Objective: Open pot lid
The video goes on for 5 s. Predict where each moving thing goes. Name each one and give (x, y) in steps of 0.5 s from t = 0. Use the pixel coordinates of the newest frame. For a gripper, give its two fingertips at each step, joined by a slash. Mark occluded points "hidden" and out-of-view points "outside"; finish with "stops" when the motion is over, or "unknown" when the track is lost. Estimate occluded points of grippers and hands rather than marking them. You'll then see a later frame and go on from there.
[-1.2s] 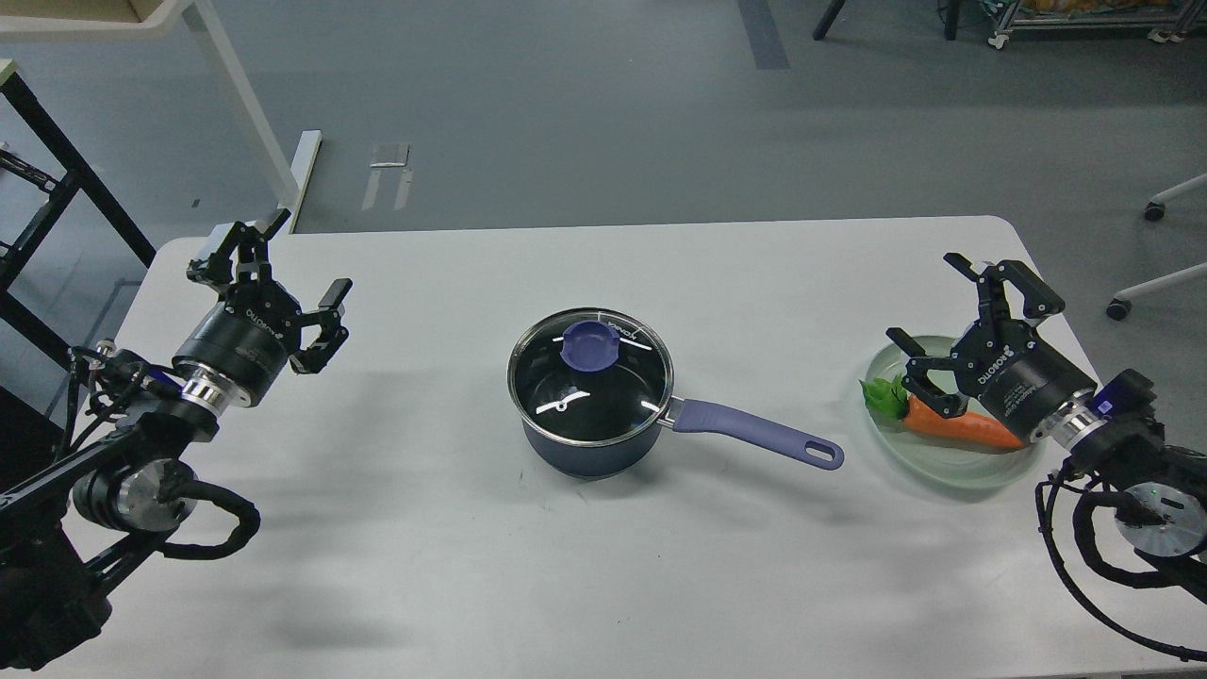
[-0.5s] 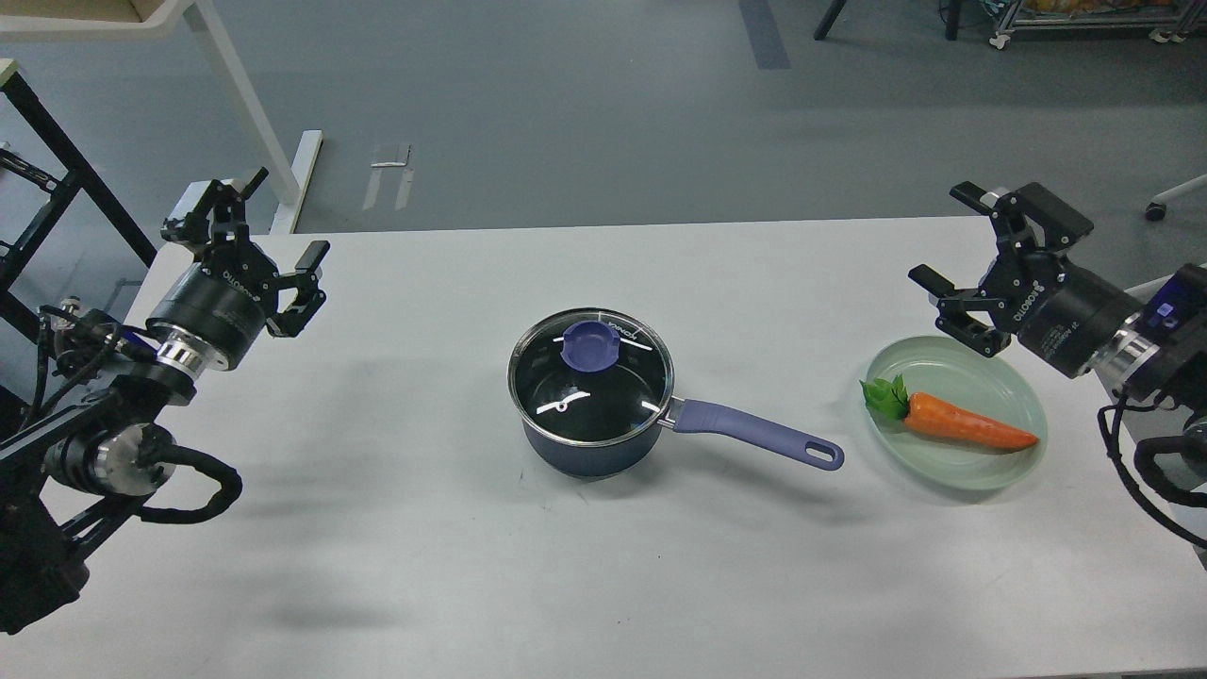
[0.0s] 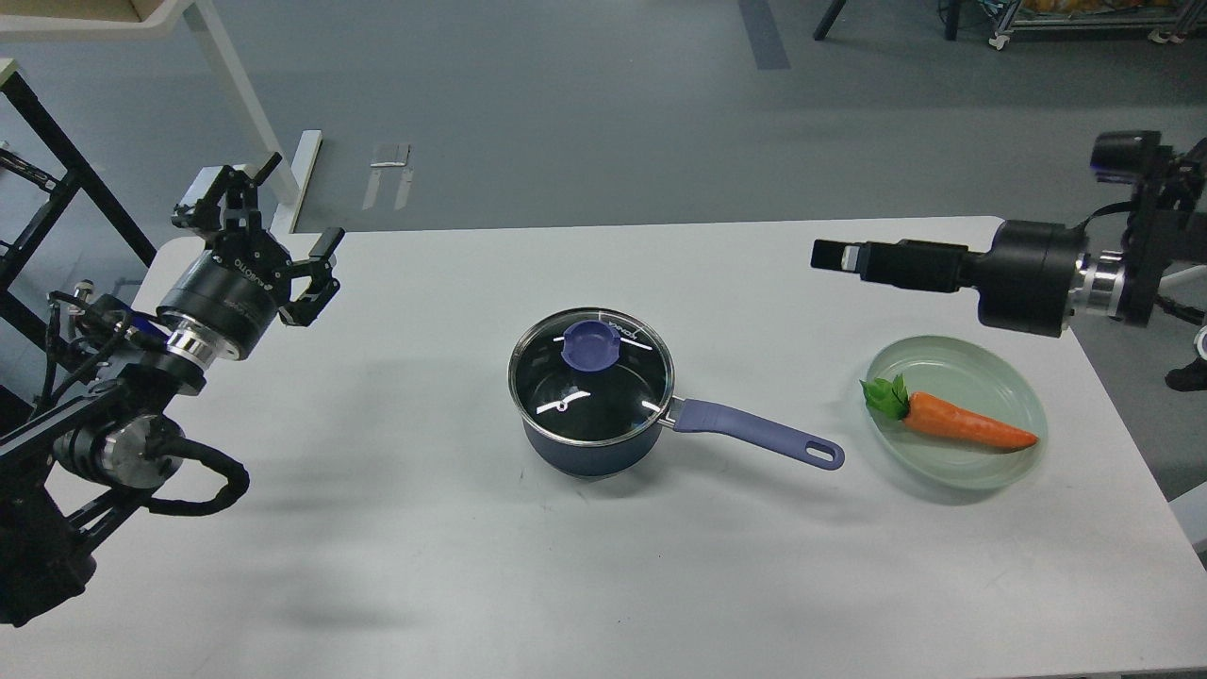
glass lid with purple knob: (590, 375) (590, 375) (590, 375) (590, 375) (590, 374) (590, 371) (590, 370) (590, 370) (592, 370) (568, 349) (454, 325)
robot's left gripper: (276, 155)/(335, 224) (285, 153)/(345, 223) (290, 153)/(350, 223) (299, 143)/(358, 214) (312, 143)/(365, 215) (506, 163)/(481, 189) (629, 361)/(595, 290) (633, 380)/(603, 310) (636, 363)/(618, 327) (627, 337)/(613, 309) (470, 265)/(453, 236)
robot's right gripper: (804, 260)/(841, 258) (732, 447)/(765, 391) (724, 463)/(745, 421) (748, 460)/(763, 428) (749, 452)/(760, 429) stops

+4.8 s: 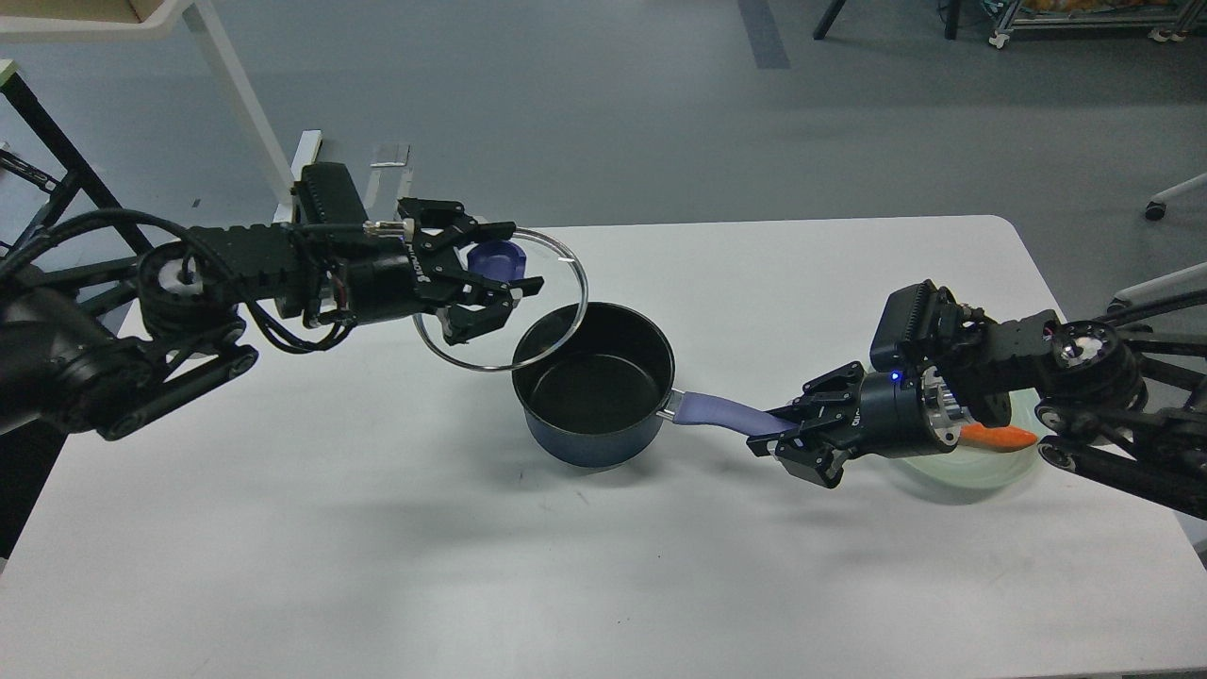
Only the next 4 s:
glass lid with purple knob: (500, 298) (363, 379) (294, 427) (294, 438) stops
robot's left gripper: (543, 279)/(528, 250) (375, 355)/(356, 330) (328, 414)/(304, 386) (323, 428)/(286, 389) (335, 403)/(284, 357) (301, 169)/(281, 221) (285, 116)/(296, 188) (273, 111)/(313, 190) (295, 141)/(345, 214)
robot's right gripper: (746, 448)/(757, 426) (746, 447)/(756, 425) (747, 451)/(758, 428) (747, 450)/(758, 427) (747, 451)/(758, 427) (748, 455)/(764, 421) (745, 439)/(780, 390) (829, 149)/(844, 199) (940, 119)/(886, 200)

